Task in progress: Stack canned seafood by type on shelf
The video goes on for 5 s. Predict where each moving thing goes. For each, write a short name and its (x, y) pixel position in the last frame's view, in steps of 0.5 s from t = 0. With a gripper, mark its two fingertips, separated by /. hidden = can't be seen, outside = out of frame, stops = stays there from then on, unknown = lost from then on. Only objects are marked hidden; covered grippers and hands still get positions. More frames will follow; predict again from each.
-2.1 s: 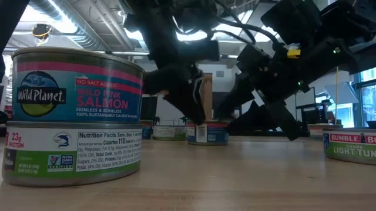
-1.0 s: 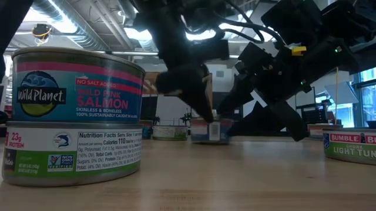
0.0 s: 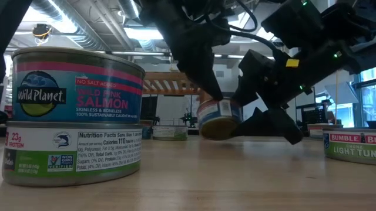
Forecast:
blue and pink salmon can: (220, 119) (223, 114) (203, 90) (183, 65) (167, 47) (167, 51) (167, 55) (167, 59) (168, 60) stops
robot's left gripper: (220, 97)/(220, 97) (222, 90)/(222, 89) (183, 66)/(181, 61) (137, 12)/(136, 9) (149, 10)/(149, 9) (165, 37)/(165, 37) (170, 46)/(170, 46) (171, 47)/(171, 47) (167, 50)/(167, 50) (168, 50)/(169, 50) (173, 46)/(173, 46)
robot's right gripper: (230, 135)/(223, 113) (225, 129)/(221, 115) (202, 104)/(199, 91) (169, 53)/(170, 43) (167, 51)/(168, 43) (166, 64)/(167, 56) (164, 63)/(165, 54) (164, 64)/(165, 55) (165, 65)/(166, 55) (164, 62)/(166, 54) (165, 64)/(169, 53)

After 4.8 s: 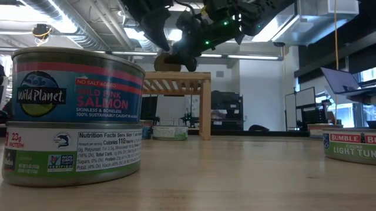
blue and pink salmon can: (168, 62) (168, 62) (168, 64) (168, 66) (169, 68) (168, 68) (162, 71) (157, 72) (153, 73) stops
robot's left gripper: (169, 50)/(169, 50) (171, 49)/(171, 49) (164, 55)/(164, 55) (165, 53)/(165, 53) (179, 47)/(179, 47) (189, 67)/(189, 67) (177, 73)/(177, 73) (168, 78)/(168, 78) (170, 73)/(170, 73) (175, 44)/(176, 44) (160, 18)/(160, 17)
robot's right gripper: (166, 63)/(169, 54) (165, 64)/(169, 53) (164, 67)/(167, 56) (170, 59)/(172, 49) (201, 44)/(202, 38) (218, 36)/(218, 31) (226, 44)/(225, 41) (231, 46)/(228, 46) (232, 46)/(229, 47) (235, 44)/(230, 48) (243, 29)/(230, 44)

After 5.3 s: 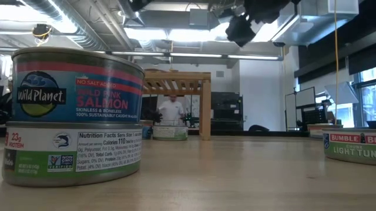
Wild Planet salmon can: (78, 87) (78, 87) (78, 87) (78, 87) (78, 87) (99, 92) (134, 102) (152, 107) (157, 107) (158, 102) (160, 101)
green Bumble Bee tuna can: (72, 153) (72, 153) (72, 153) (72, 153) (72, 153) (94, 149) (131, 143) (151, 139) (156, 139) stops
robot's left gripper: outside outside (67, 7)/outside (39, 22)/outside (50, 50)/(12, 46) (83, 67)/(60, 68) (130, 88)/(120, 92) (145, 95)/(145, 96) (148, 94)/(148, 94) (152, 80)/(152, 80) (157, 79)/(157, 79)
robot's right gripper: (249, 14)/(229, 37) (247, 21)/(220, 32) (207, 57)/(191, 52) (197, 56)/(184, 50) (190, 45)/(179, 42) (188, 44)/(178, 41) (190, 47)/(177, 40) (198, 90)/(185, 72) (195, 109)/(184, 86) (191, 105)/(180, 81) (192, 103)/(181, 78)

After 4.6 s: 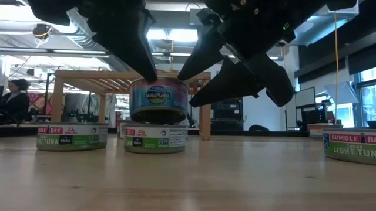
Wild Planet salmon can: (159, 101) (160, 101) (160, 102) (160, 101) (165, 100) (167, 99) (158, 84) (137, 52) (140, 46) (147, 48) (151, 55)
robot's left gripper: (154, 78)/(154, 78) (158, 79)/(158, 79) (158, 79)/(158, 79) (159, 79)/(159, 79) (165, 75)/(165, 75) (166, 75)/(166, 75) (159, 45)/(157, 43) outside outside outside (143, 21)/(143, 21)
robot's right gripper: (191, 105)/(180, 81) (192, 104)/(181, 79) (188, 115)/(180, 88) (185, 112)/(177, 84) (182, 123)/(177, 92) (179, 116)/(176, 89) (173, 104)/(170, 83) (146, 64)/(146, 45) (146, 46)/(147, 33) (156, 57)/(157, 47) (155, 60)/(156, 50)

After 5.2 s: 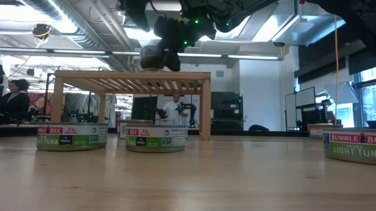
robot's left gripper: (149, 33)/(149, 33) (149, 48)/(149, 48) (147, 52)/(147, 52) (149, 52)/(149, 52) (151, 51)/(151, 51) (153, 50)/(153, 50) (154, 49)/(154, 49) (153, 50)/(153, 50) (151, 51)/(151, 51) (151, 51)/(151, 51) (153, 58)/(153, 58)
robot's right gripper: (155, 60)/(156, 50) (155, 61)/(155, 52) (153, 62)/(153, 51) (152, 62)/(153, 51) (149, 60)/(149, 49) (148, 60)/(149, 49) (147, 57)/(147, 47) (146, 57)/(147, 47) (149, 59)/(150, 49) stops

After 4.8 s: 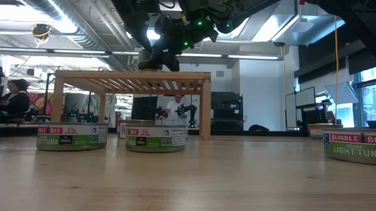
robot's left gripper: (151, 52)/(151, 52) (153, 59)/(153, 59) (155, 57)/(155, 57) (150, 38)/(150, 38) (140, 25)/(140, 25) (140, 16)/(140, 16) (137, 49)/(137, 49) (130, 81)/(124, 78) (138, 115)/(122, 117) (146, 122)/(131, 127) (152, 126)/(147, 129)
robot's right gripper: (149, 62)/(149, 52) (150, 62)/(151, 52) (158, 63)/(160, 52) (172, 39)/(174, 29) (224, 31)/(222, 30) (254, 41)/(251, 44) (262, 64)/(252, 67) (257, 93)/(246, 93) (251, 93)/(240, 93) (247, 89)/(236, 89) (246, 89)/(236, 89)

